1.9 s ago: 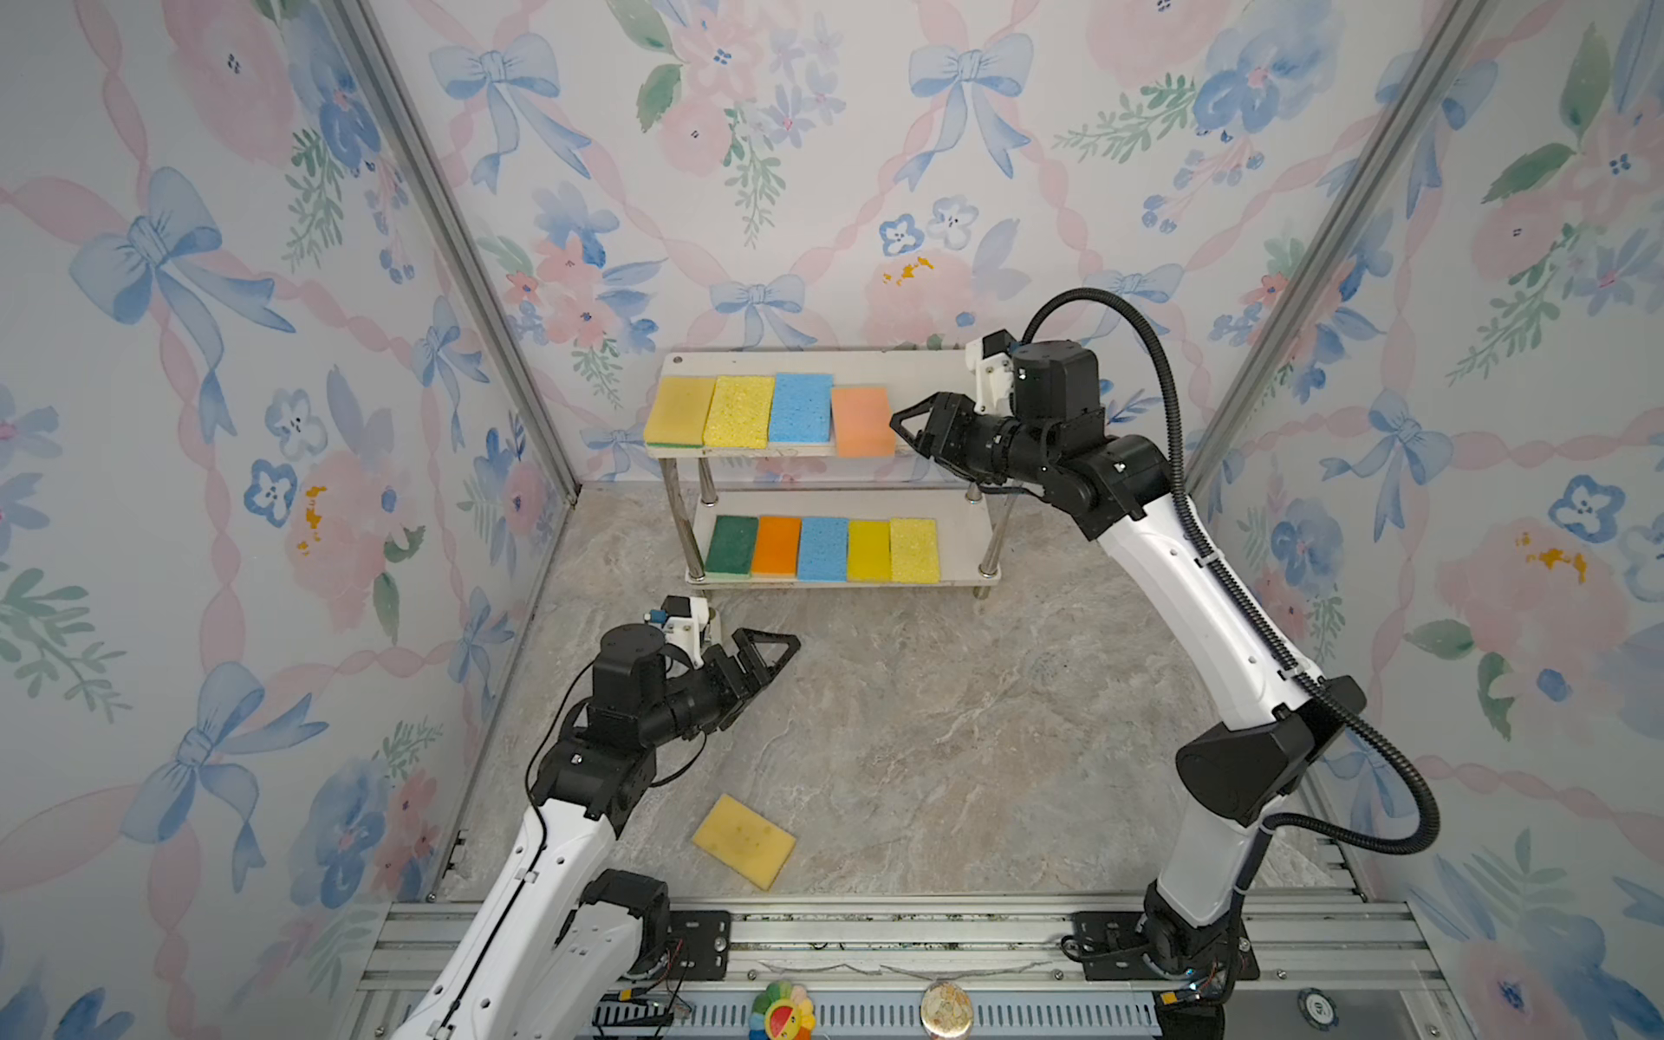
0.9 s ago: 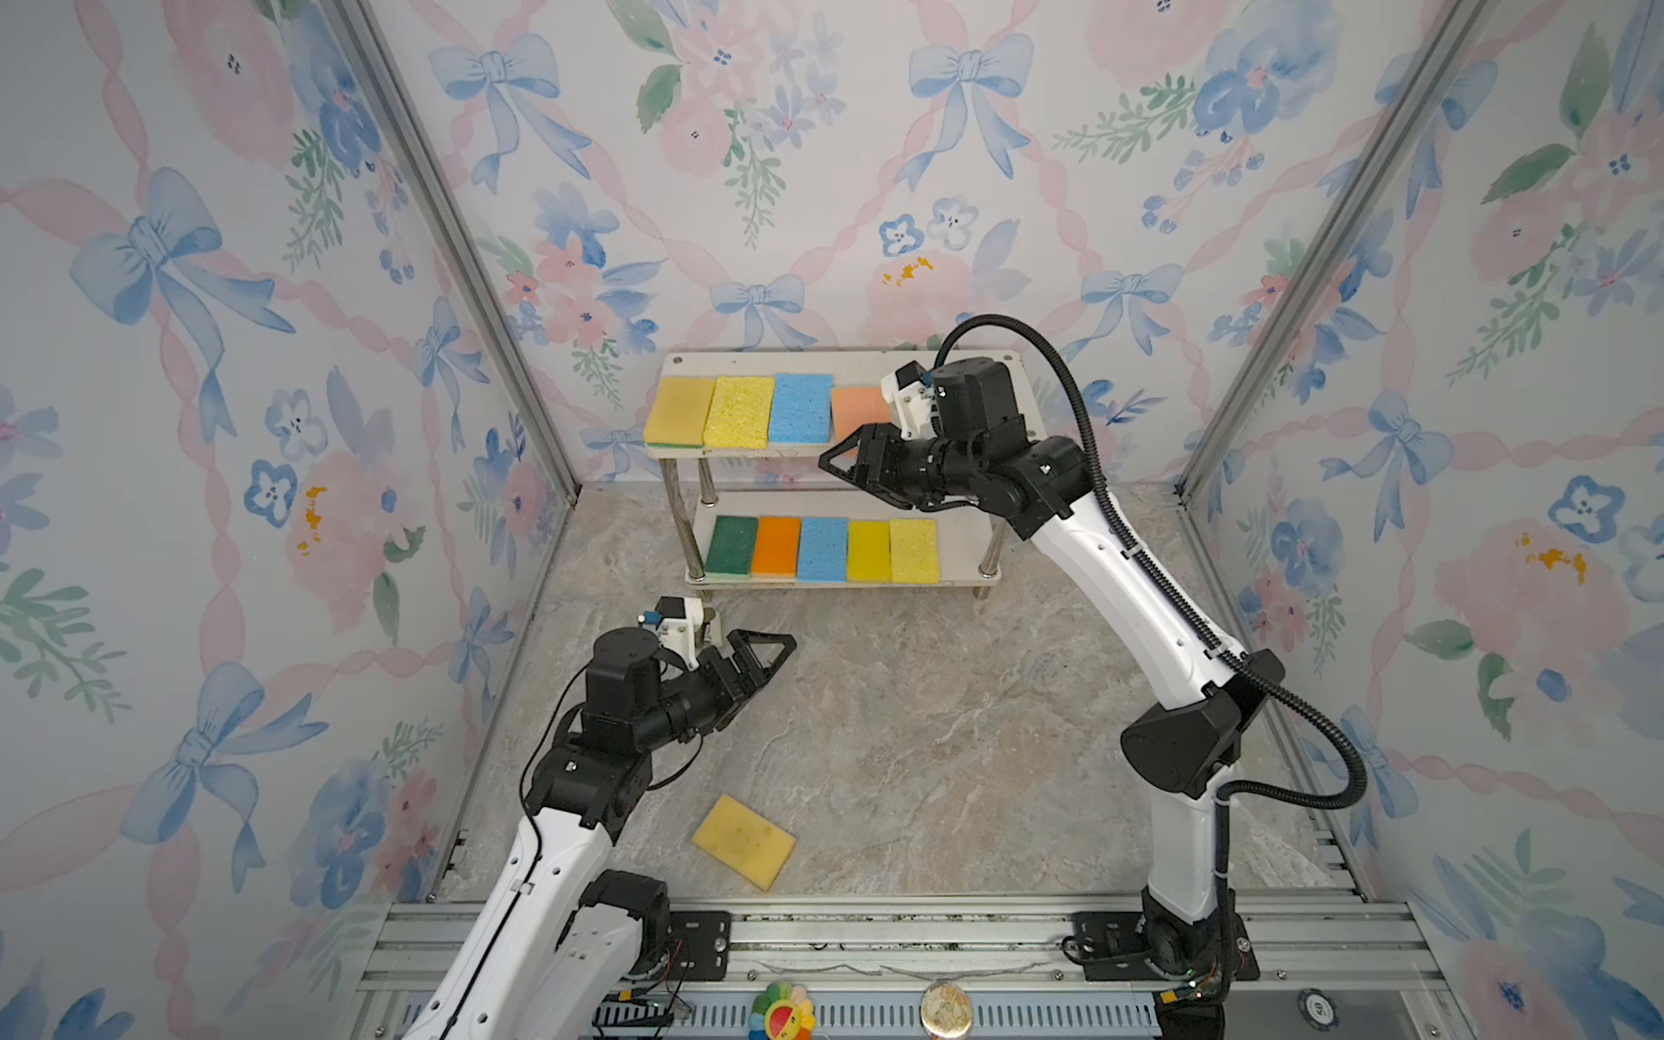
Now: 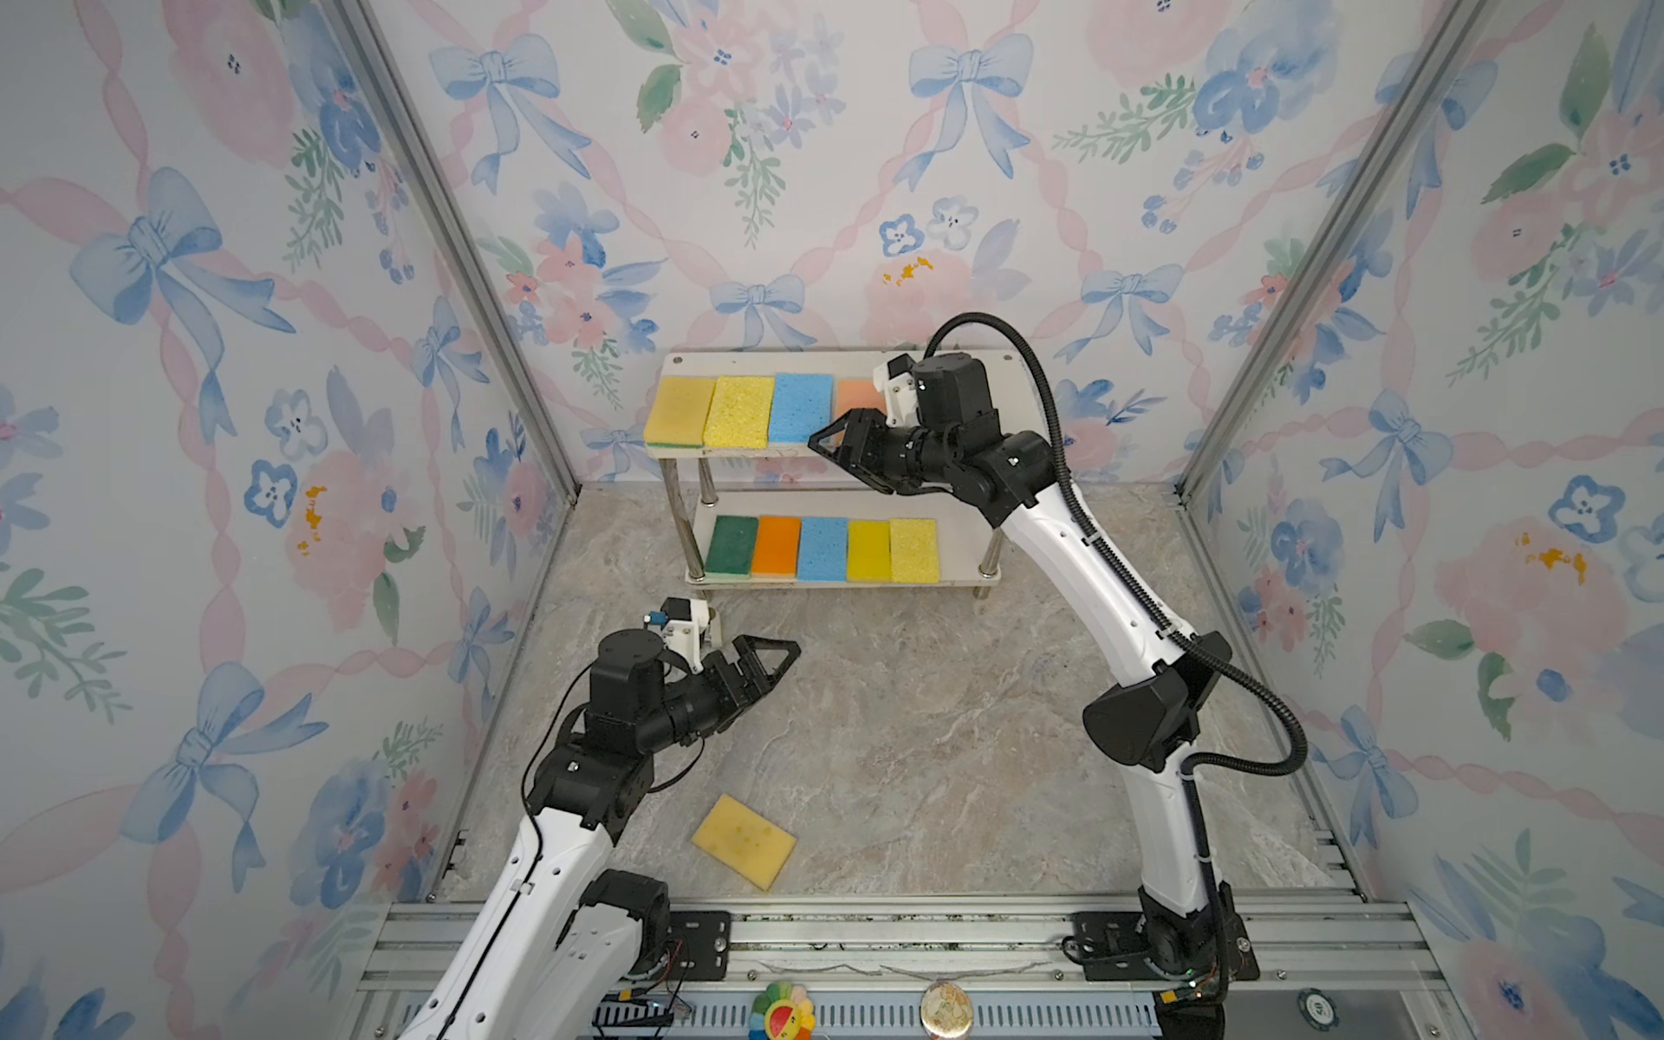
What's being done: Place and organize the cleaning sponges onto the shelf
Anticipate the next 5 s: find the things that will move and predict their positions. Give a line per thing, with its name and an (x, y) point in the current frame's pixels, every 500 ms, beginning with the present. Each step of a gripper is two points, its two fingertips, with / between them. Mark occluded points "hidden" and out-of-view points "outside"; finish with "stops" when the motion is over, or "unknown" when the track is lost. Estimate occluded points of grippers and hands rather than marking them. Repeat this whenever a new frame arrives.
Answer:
robot's left gripper: (763, 677)/(796, 648) (763, 679)/(796, 650) (763, 680)/(797, 650) (763, 680)/(797, 650) (762, 683)/(797, 654) (761, 684)/(796, 654) (760, 683)/(795, 654) (745, 716)/(782, 683) (697, 775)/(742, 729) (683, 789)/(727, 739) (682, 790)/(726, 740)
robot's right gripper: (813, 439)/(837, 455) (815, 455)/(840, 472) (890, 388)/(919, 411) (880, 401)/(910, 425) (869, 388)/(895, 415) (861, 382)/(885, 410) (873, 387)/(901, 412) (964, 512)/(1001, 525) (829, 784)/(872, 769) (759, 846)/(794, 824) (754, 843)/(784, 822)

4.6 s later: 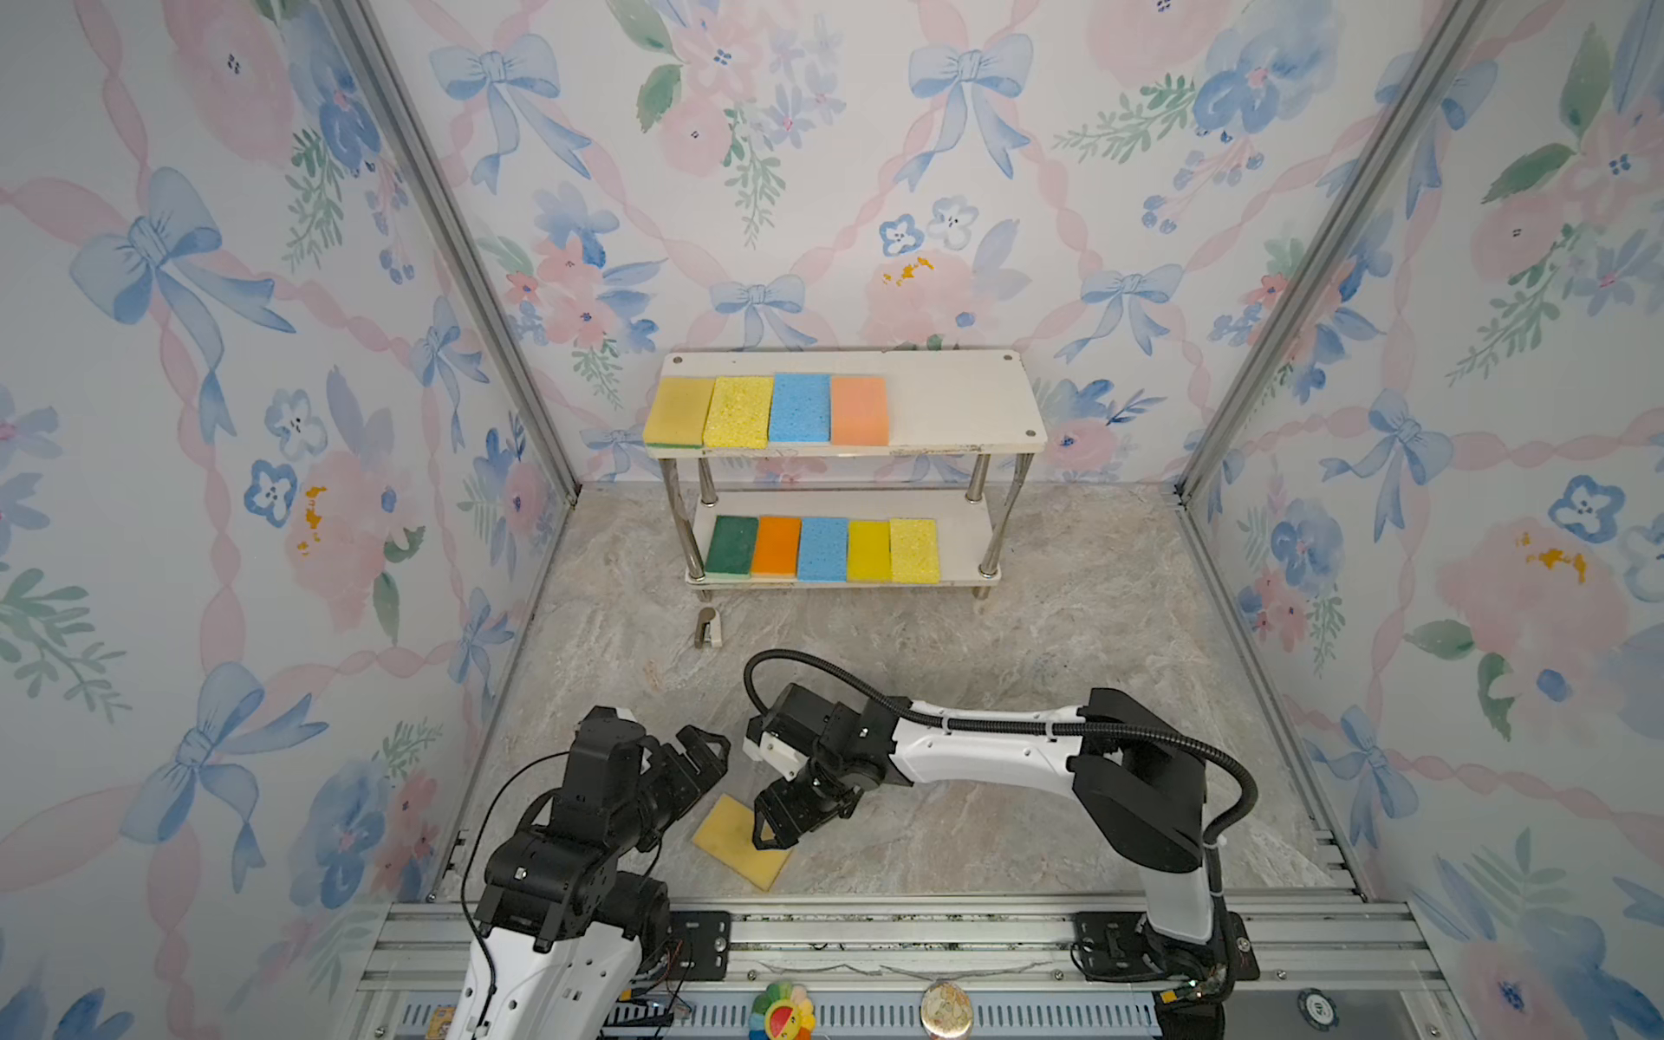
golden yellow sponge: (744, 840) (752, 833) (760, 826) (839, 751) (920, 646) (908, 623) (885, 637) (882, 628) (883, 625) (894, 575) (911, 493)
robot's left gripper: (683, 788)/(726, 739) (682, 790)/(726, 740) (682, 789)/(727, 740) (721, 751)/(765, 710) (826, 664)/(854, 636) (866, 622)/(882, 604) (870, 613)/(870, 613) (868, 604)/(868, 604) (869, 601)/(869, 600) (853, 605)/(862, 580) (789, 636)/(812, 609)
robot's right gripper: (755, 845)/(790, 824) (757, 843)/(785, 824) (779, 828)/(785, 824) (859, 760)/(860, 760) (960, 657)/(961, 657) (918, 646)/(919, 646) (903, 654)/(917, 656) (918, 668)/(944, 679) (910, 659)/(921, 665) (925, 651)/(927, 652) (1006, 506)/(1008, 508)

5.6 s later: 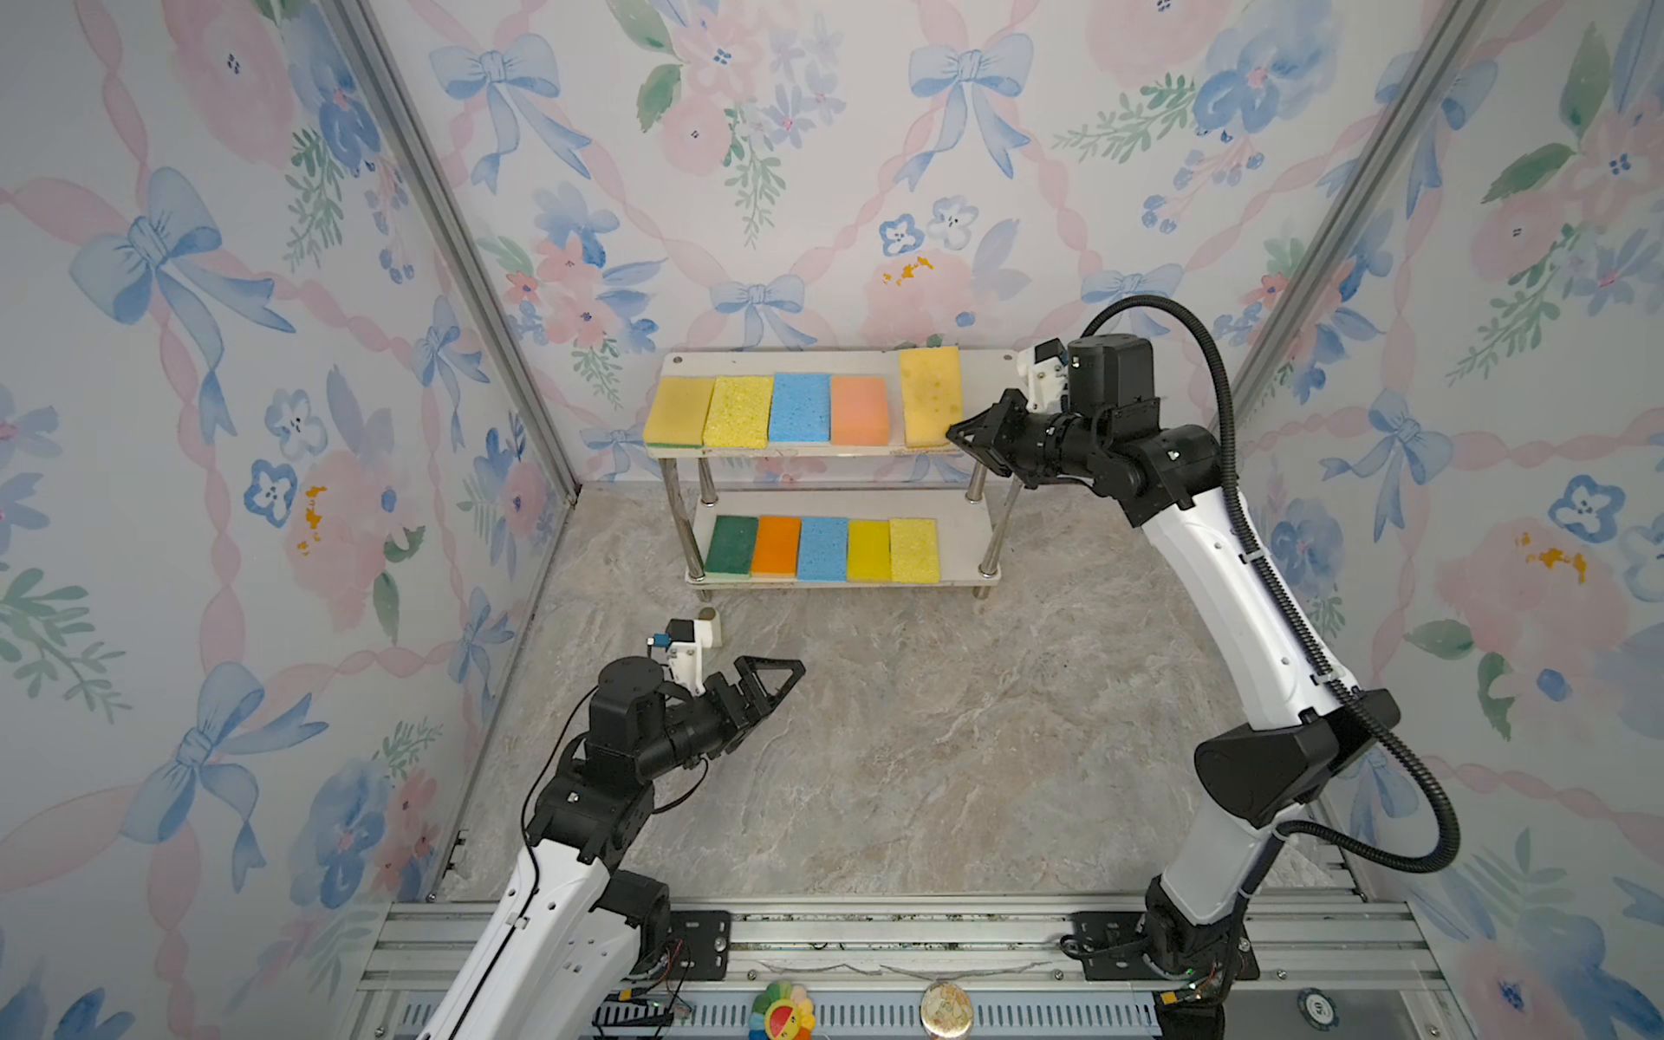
robot's left gripper: (772, 696)/(801, 668) (764, 700)/(793, 670) (760, 698)/(790, 668) (760, 698)/(790, 668) (760, 699)/(790, 668) (760, 699)/(790, 668) (758, 697)/(790, 666) (721, 661)/(765, 632) (624, 659)/(688, 633) (618, 668)/(681, 643) (610, 660)/(675, 641)
robot's right gripper: (953, 431)/(954, 433) (942, 424)/(943, 425) (937, 427)/(938, 428) (931, 421)/(941, 432) (930, 414)/(952, 436) (943, 418)/(969, 443) (1012, 480)/(1044, 506) (1112, 546)/(1164, 578) (1090, 612)/(1148, 619) (1077, 620)/(1134, 622) (1074, 615)/(1130, 617)

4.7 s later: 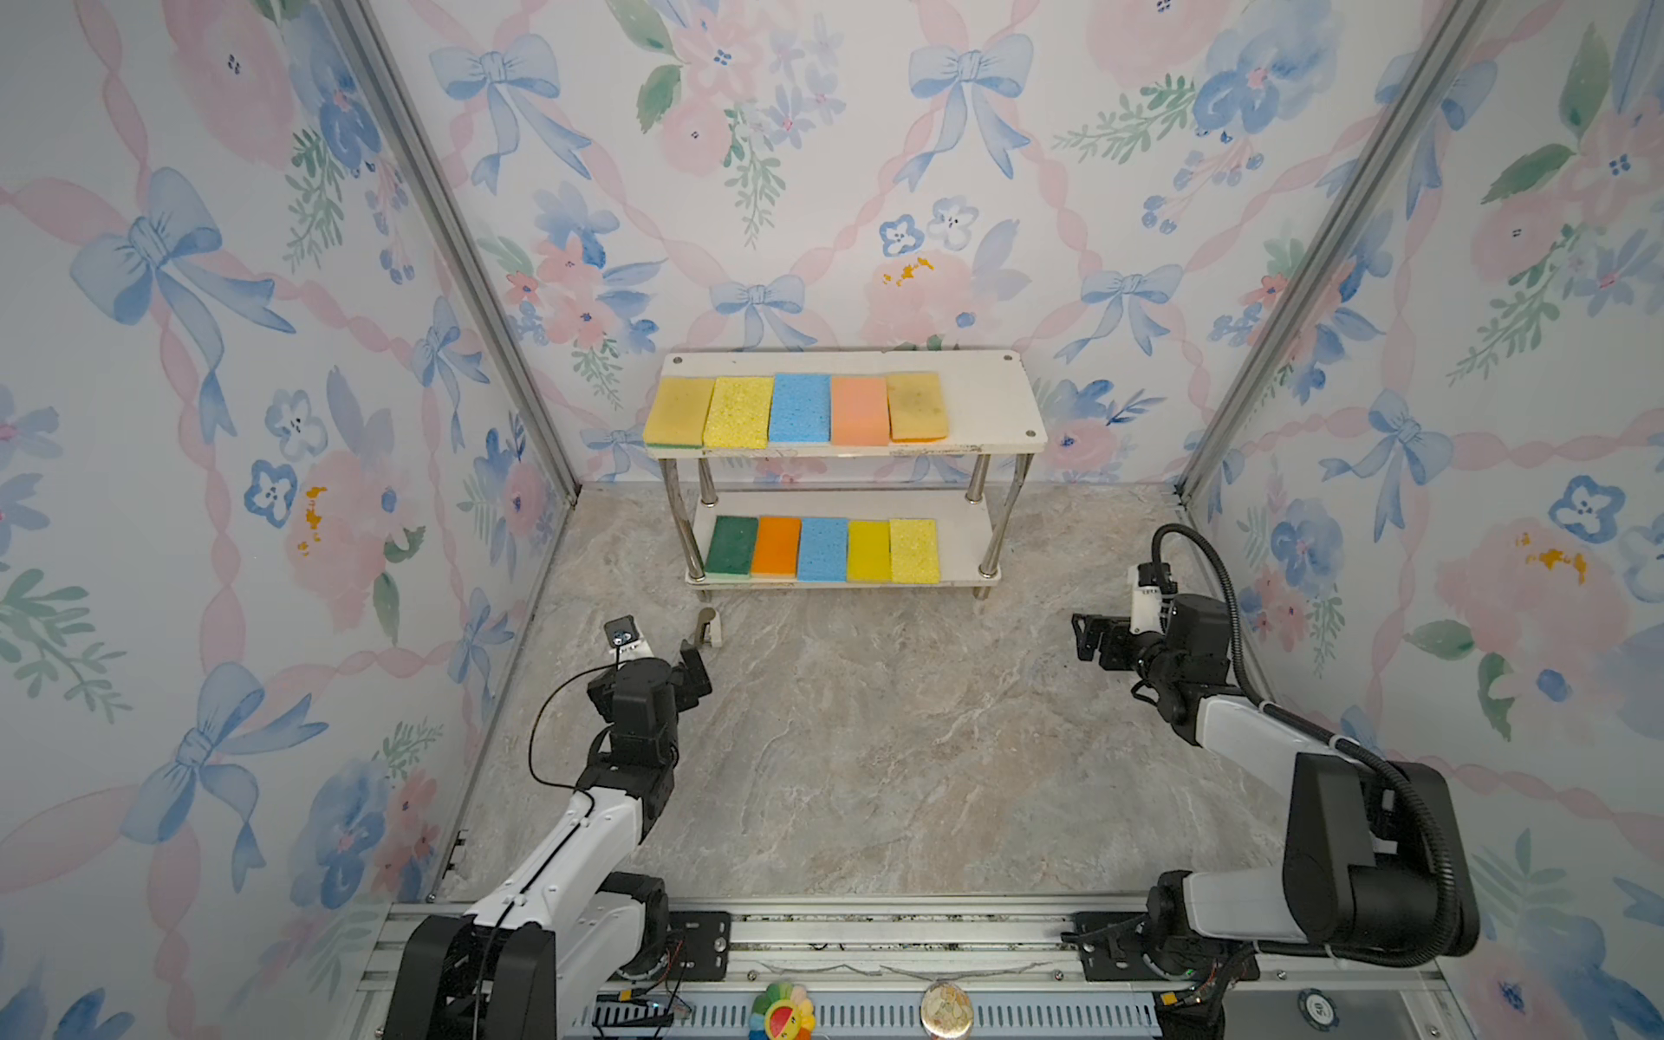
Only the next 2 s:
robot's left gripper: (616, 661)/(679, 639) (616, 655)/(681, 638) (638, 635)/(702, 627) stops

